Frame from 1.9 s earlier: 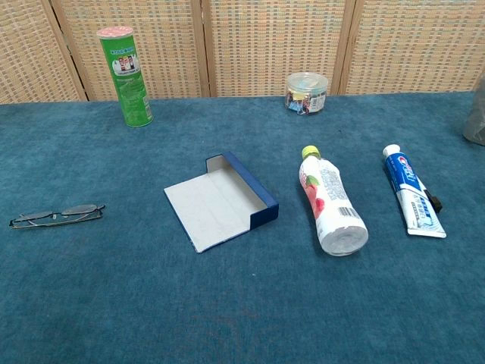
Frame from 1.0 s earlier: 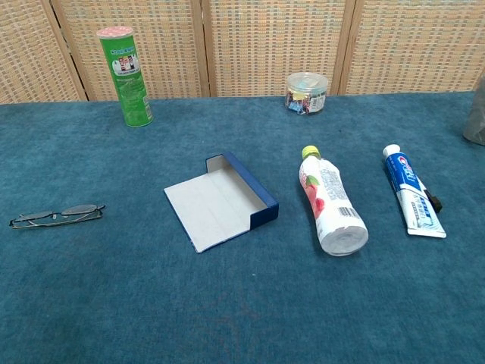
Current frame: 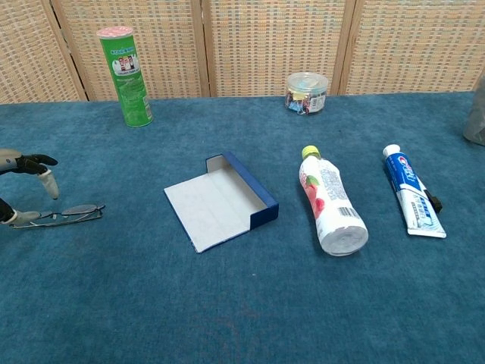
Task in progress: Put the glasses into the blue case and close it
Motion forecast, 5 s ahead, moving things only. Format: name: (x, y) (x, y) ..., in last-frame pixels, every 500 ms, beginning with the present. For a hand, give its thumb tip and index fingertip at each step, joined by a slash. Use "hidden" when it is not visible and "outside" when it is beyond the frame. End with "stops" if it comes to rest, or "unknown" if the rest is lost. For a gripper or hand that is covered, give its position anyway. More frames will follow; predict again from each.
thin-framed glasses: (58, 216) (58, 216) (57, 216) (60, 217) (59, 212) (82, 175) (152, 175) (209, 183) (226, 192) (230, 198) (230, 199)
silver five-fingered robot hand: (39, 215)/(55, 197) (51, 218)/(62, 207) (51, 215)/(61, 210) (53, 216)/(57, 212) (52, 209)/(55, 206) (80, 171)/(86, 168) (150, 170)/(156, 169) (205, 177)/(210, 176) (223, 185)/(227, 184) (229, 183)/(255, 150) (215, 182)/(248, 140)

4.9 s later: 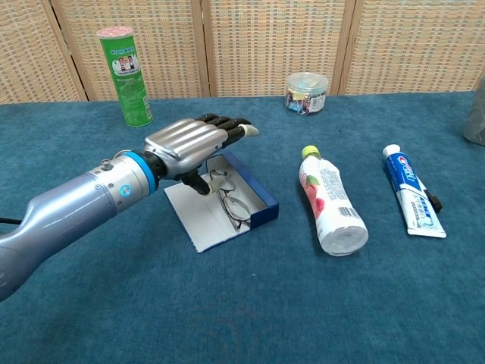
thin-framed glasses: (230, 199) (230, 199) (230, 199) (230, 199) (230, 199) (232, 198) (236, 196) (237, 196) (219, 201) (181, 211) (118, 228)
blue glasses case: (221, 201) (221, 201) (221, 201) (221, 201) (221, 201) (223, 200) (228, 196) (236, 193) (219, 196) (182, 205) (119, 223)
silver five-fingered robot hand: (224, 177)/(258, 133) (177, 202)/(209, 171) (153, 217)/(184, 194) (162, 217)/(192, 193) (170, 217)/(197, 194) (176, 212)/(201, 195) (180, 201)/(202, 193) (192, 187)/(205, 189) (185, 185)/(197, 185) (153, 189)/(164, 188) (87, 203)/(100, 203)

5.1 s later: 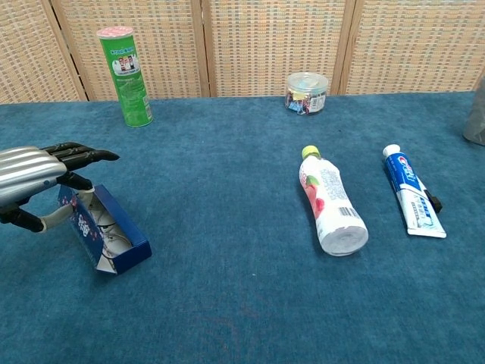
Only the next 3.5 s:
thin-framed glasses: (103, 233) (112, 234) (117, 232) (117, 232) (117, 232) (117, 232) (108, 241) (105, 242)
blue glasses case: (104, 228) (114, 227) (117, 229) (117, 230) (117, 230) (117, 230) (108, 238) (105, 240)
silver five-fingered robot hand: (71, 207)/(85, 208) (93, 203)/(107, 201) (102, 202)/(135, 187) (83, 216)/(136, 165) (72, 241)/(141, 174) (82, 261)/(151, 205) (90, 260)/(128, 224) (86, 257)/(149, 201)

